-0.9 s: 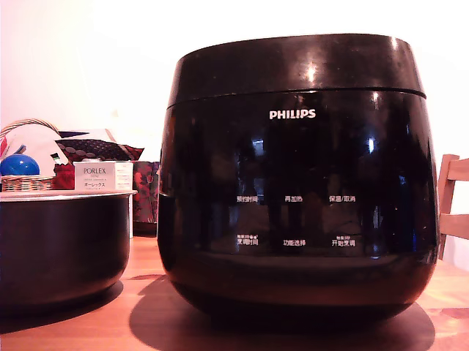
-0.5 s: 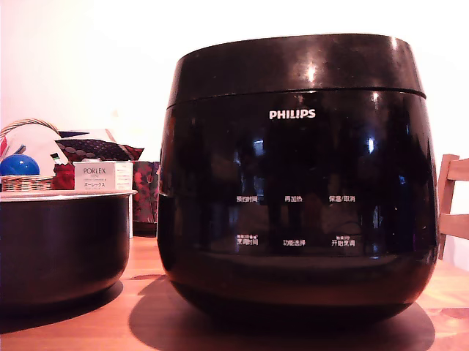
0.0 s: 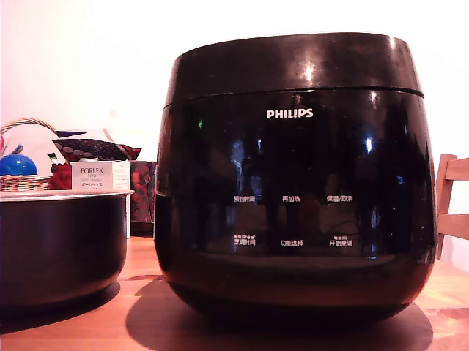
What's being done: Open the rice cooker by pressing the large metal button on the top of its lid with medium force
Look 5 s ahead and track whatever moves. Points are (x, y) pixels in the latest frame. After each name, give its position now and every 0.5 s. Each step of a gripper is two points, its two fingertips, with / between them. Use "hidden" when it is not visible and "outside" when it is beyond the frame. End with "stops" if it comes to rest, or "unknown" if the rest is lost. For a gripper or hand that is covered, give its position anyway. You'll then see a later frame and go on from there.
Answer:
black rice cooker lid: (295, 68) (295, 68) (295, 68) (295, 68) (295, 68) (295, 68) (295, 66) (294, 53) (292, 41) (289, 40) (287, 42)
black robot gripper: outside outside outside outside (295, 34)/(292, 32) (291, 41)/(288, 39) (284, 38)/(281, 37) (264, 18)/(261, 16) (205, 8)/(203, 5) (145, 21)/(145, 15) (63, 30)/(64, 24)

